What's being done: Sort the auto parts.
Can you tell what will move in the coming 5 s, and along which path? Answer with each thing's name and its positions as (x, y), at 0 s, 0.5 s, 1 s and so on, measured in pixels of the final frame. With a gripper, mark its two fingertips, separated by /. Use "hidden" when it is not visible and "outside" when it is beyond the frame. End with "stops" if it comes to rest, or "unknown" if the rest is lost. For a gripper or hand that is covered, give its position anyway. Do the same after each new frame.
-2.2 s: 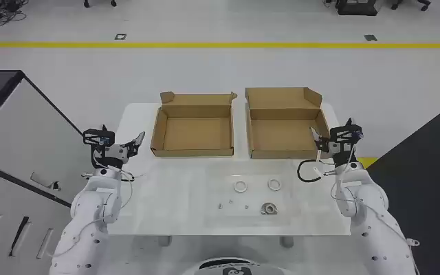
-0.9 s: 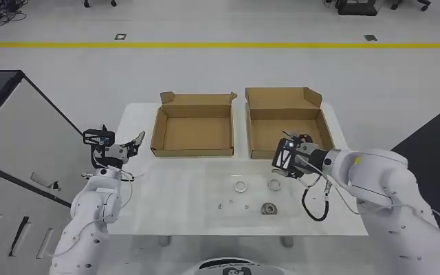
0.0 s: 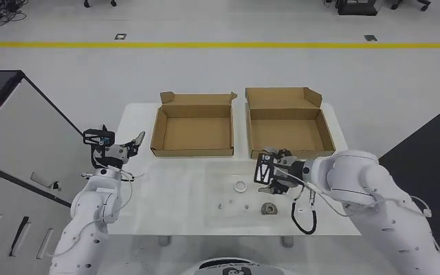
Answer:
round metal flange: (269, 208) (269, 208) (269, 208) (269, 208) (269, 208) (269, 208) (269, 208) (269, 208) (269, 207) (269, 205) (269, 193)
right gripper: (258, 190)/(264, 148) (263, 206)/(265, 165) (268, 208)/(267, 170) (269, 208)/(269, 181) (269, 210)/(268, 194) (269, 211)/(268, 197) (269, 211)/(268, 200) (269, 212)/(268, 203) (269, 211)/(268, 203) (269, 208)/(268, 200) (269, 197)/(268, 188)

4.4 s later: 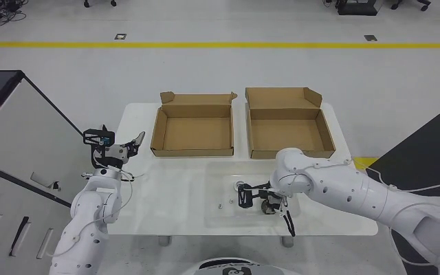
round metal flange: (269, 207) (269, 195) (269, 184) (274, 178) (271, 167) (278, 144) (312, 129) (346, 127) (349, 124) (344, 120) (339, 116)
right gripper: (269, 210)/(268, 202) (269, 199)/(268, 191) (269, 188)/(268, 179) (274, 182)/(273, 172) (272, 171)/(272, 162) (279, 146)/(279, 138) (318, 132)/(312, 120) (353, 133)/(342, 119) (355, 131)/(343, 116) (350, 128)/(339, 112) (345, 125)/(334, 108)

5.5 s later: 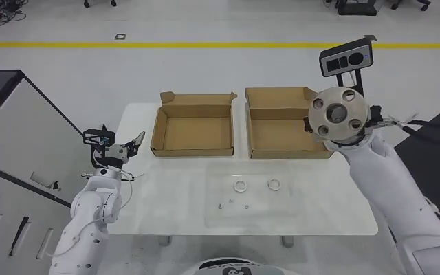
round metal flange: (338, 113) (364, 108) (383, 104) (363, 98) (322, 90) (296, 91) (297, 103) (300, 115) (303, 126) (306, 135) (307, 138)
right gripper: (343, 122)/(333, 105) (366, 117)/(356, 101) (382, 113)/(373, 96) (365, 106)/(356, 91) (326, 93)/(322, 87) (298, 91)/(300, 88) (297, 105)/(300, 101) (298, 116)/(302, 112) (301, 127)/(305, 123) (303, 136)/(308, 132) (304, 138)/(310, 134)

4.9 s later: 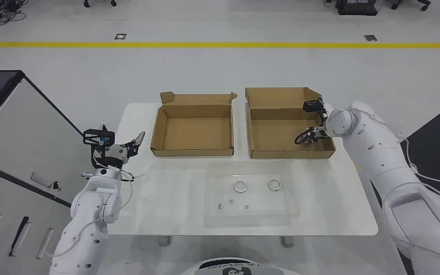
right gripper: (305, 138)/(309, 134) (302, 140)/(311, 134) (295, 135)/(310, 122) (288, 131)/(310, 109) (285, 145)/(310, 120) (283, 155)/(300, 126) (281, 170)/(273, 136) (274, 180)/(263, 149) (269, 191)/(253, 164) (265, 195)/(247, 169) (269, 194)/(254, 174)

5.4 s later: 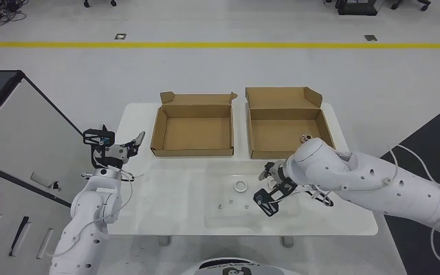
silver metal ring: (274, 184) (274, 184) (274, 184) (274, 184) (274, 184) (274, 184) hidden hidden hidden (268, 186) (266, 176)
right gripper: (272, 193)/(259, 179) (273, 192)/(263, 182) (272, 190)/(263, 180) (272, 190)/(263, 180) (272, 189)/(263, 179) (272, 191)/(261, 180) (270, 194)/(255, 184) (270, 195)/(255, 184) (270, 195)/(257, 184) (271, 192)/(261, 181) (270, 181)/(261, 172)

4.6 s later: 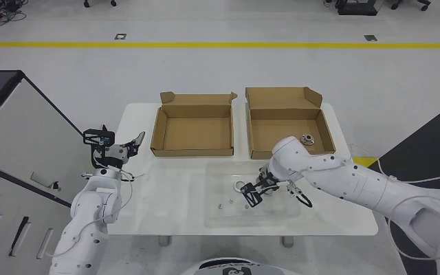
silver metal ring: (268, 186) (265, 174) (267, 171) (269, 153) (270, 149) (267, 148) (282, 137) (295, 129) (319, 123) (325, 119) (278, 123)
right gripper: (271, 192)/(262, 181) (270, 179)/(261, 170) (272, 176)/(263, 167) (274, 155)/(267, 145) (278, 153)/(267, 140) (276, 153)/(263, 137) (290, 143)/(261, 131) (301, 136)/(263, 126) (322, 133)/(289, 115) (328, 131)/(307, 105) (287, 132)/(267, 113)

